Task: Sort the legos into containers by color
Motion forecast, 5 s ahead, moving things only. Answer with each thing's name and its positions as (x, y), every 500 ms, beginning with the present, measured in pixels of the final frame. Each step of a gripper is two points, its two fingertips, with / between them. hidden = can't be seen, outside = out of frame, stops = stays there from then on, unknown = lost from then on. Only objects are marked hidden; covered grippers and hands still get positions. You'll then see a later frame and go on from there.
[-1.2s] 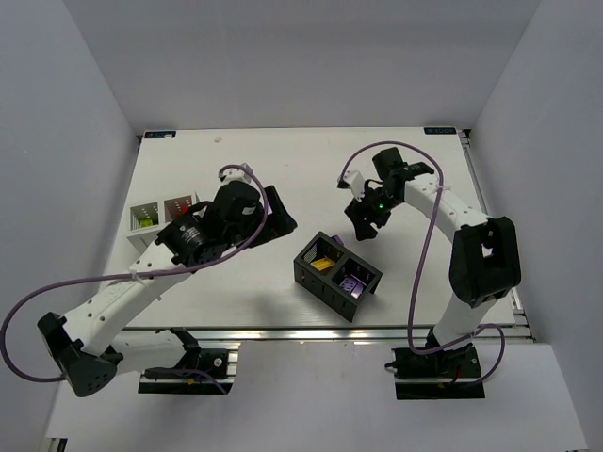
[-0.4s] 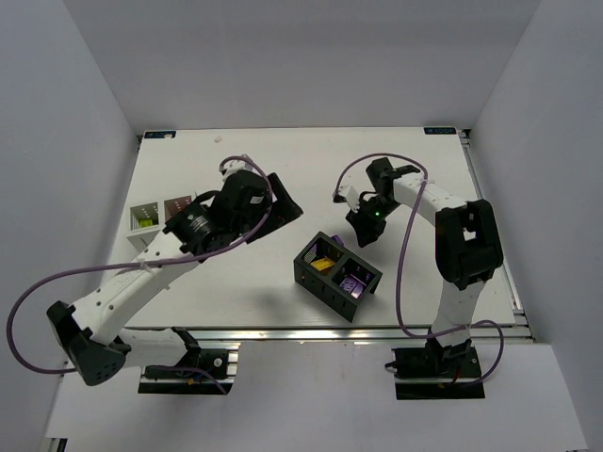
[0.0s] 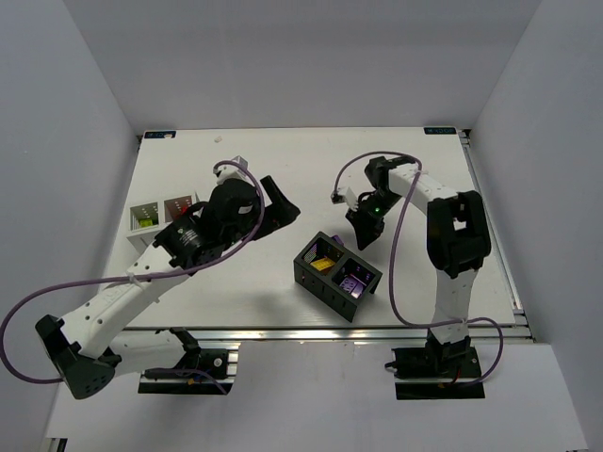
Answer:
purple lego brick: (334, 242) (334, 242) hidden hidden (325, 233) (325, 233) (325, 233) (320, 231) (309, 229) stops
robot's left gripper: (269, 223)/(297, 210) (263, 217)/(290, 205) (257, 220)/(284, 207) (253, 220)/(280, 207) (255, 225)/(282, 212) (255, 229)/(283, 216) (246, 240)/(273, 228) stops
robot's right gripper: (359, 249)/(360, 249) (347, 244)/(347, 244) (334, 249)/(334, 249) (317, 245)/(318, 245) (297, 239)/(297, 239) (309, 206)/(309, 206) (352, 244)/(352, 244) (339, 240)/(339, 240) (316, 224)/(316, 224) (305, 214)/(309, 206) (317, 224)/(316, 204)

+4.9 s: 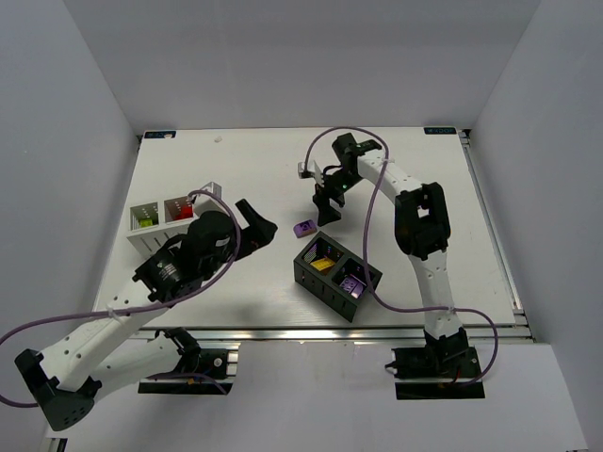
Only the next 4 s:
purple lego brick: (304, 228) (304, 228) (304, 226) (311, 206) (331, 174) (344, 227) (345, 259) (350, 278) (352, 282)
robot's left gripper: (247, 238)/(274, 225) (241, 242)/(267, 228) (238, 244)/(264, 230) (238, 240)/(264, 226) (238, 234)/(265, 219) (242, 228)/(268, 214) (245, 229)/(271, 215) stops
robot's right gripper: (318, 225)/(317, 206) (310, 229)/(304, 208) (305, 234)/(300, 221) (308, 213)/(307, 205) (328, 172)/(328, 163) (346, 240)/(342, 228) (346, 273)/(341, 262) (351, 284)/(340, 263) (335, 207)/(341, 184)

